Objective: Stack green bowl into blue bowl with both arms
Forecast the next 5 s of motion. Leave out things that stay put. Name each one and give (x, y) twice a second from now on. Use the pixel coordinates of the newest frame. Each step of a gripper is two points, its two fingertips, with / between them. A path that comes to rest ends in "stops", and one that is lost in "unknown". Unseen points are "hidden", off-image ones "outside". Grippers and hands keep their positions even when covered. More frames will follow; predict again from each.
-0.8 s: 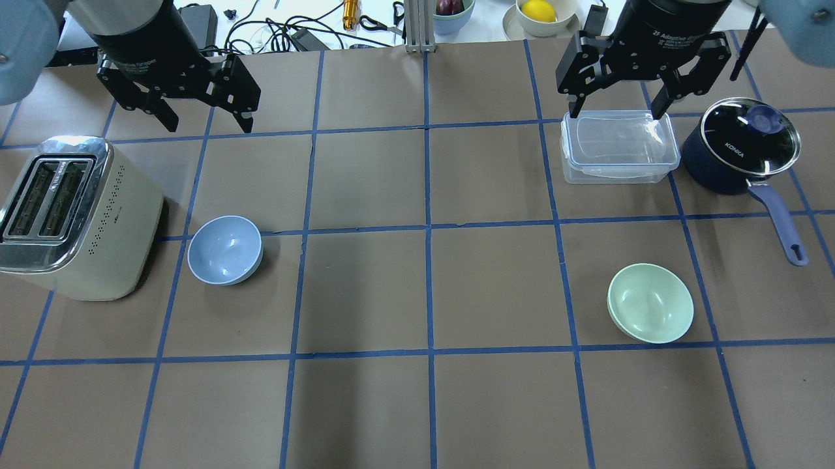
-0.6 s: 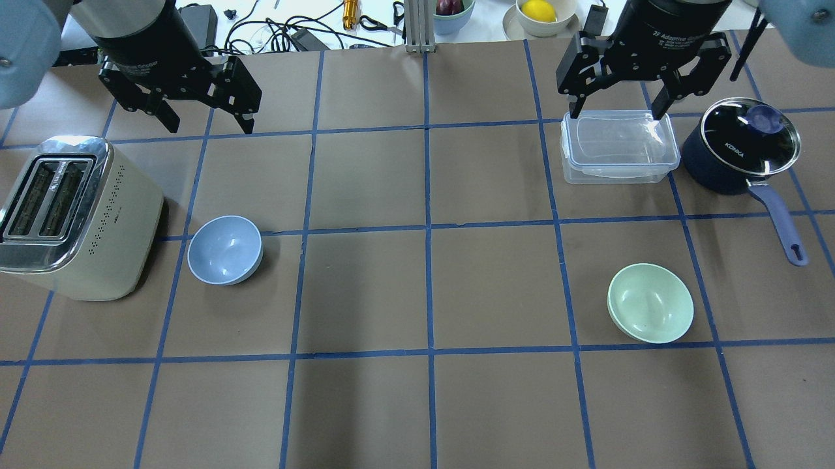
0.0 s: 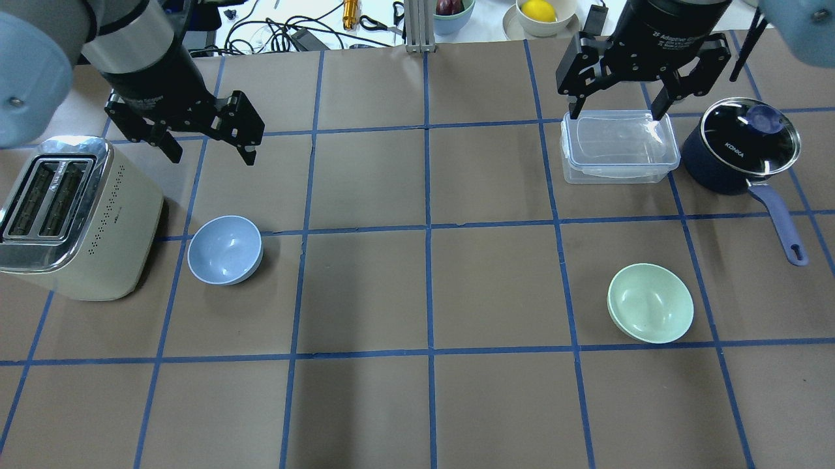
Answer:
blue bowl: (224, 250) (224, 250) (224, 250) (220, 250) (234, 240) (308, 223) (389, 217) (414, 223) stops
green bowl: (650, 304) (650, 304) (650, 304) (650, 304) (650, 304) (650, 304) (650, 304) (650, 304) (648, 304) (642, 279) (614, 236)
robot's left gripper: (183, 160)/(251, 162) (218, 216)/(273, 216) (230, 248)/(277, 250) (232, 257)/(266, 259) (256, 251)/(260, 251) (342, 208)/(344, 208) (433, 211)/(435, 210) (444, 221)/(456, 218) (384, 181)/(434, 174) (257, 147)/(314, 146) (190, 156)/(255, 160)
robot's right gripper: (575, 113)/(651, 115) (575, 114)/(651, 116) (576, 117)/(651, 119) (585, 125)/(659, 126) (629, 147)/(703, 143) (675, 188)/(740, 182) (679, 240)/(736, 237) (668, 291)/(719, 292) (674, 305)/(698, 305) (684, 294)/(686, 295) (658, 232)/(660, 232)

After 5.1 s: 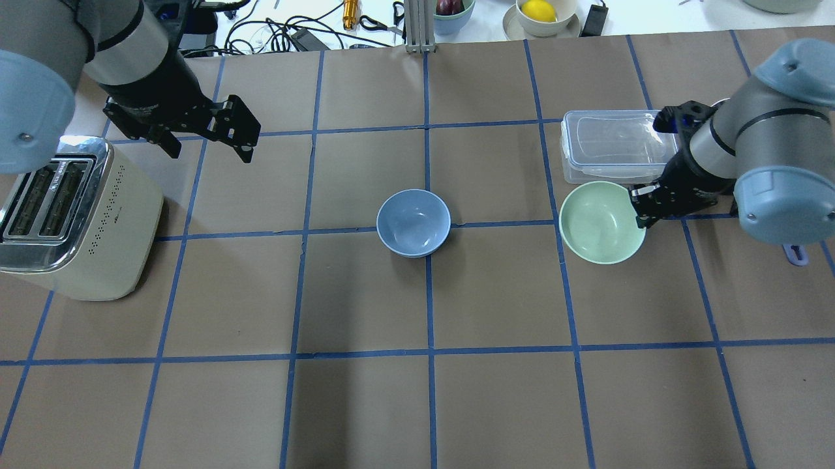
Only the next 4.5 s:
green bowl: (601, 223) (498, 197) (429, 203) (411, 214) stops
robot's left gripper: (181, 151)/(247, 155) (150, 122)/(218, 123) (152, 124)/(220, 124) stops
robot's right gripper: (640, 222)/(642, 222) (539, 196)/(541, 196) (461, 200)/(463, 200) (448, 219)/(450, 219) (441, 207)/(465, 208) (463, 138)/(523, 143) (506, 132)/(576, 132) (547, 172)/(618, 171) (585, 147)/(659, 149) (586, 129)/(659, 131)

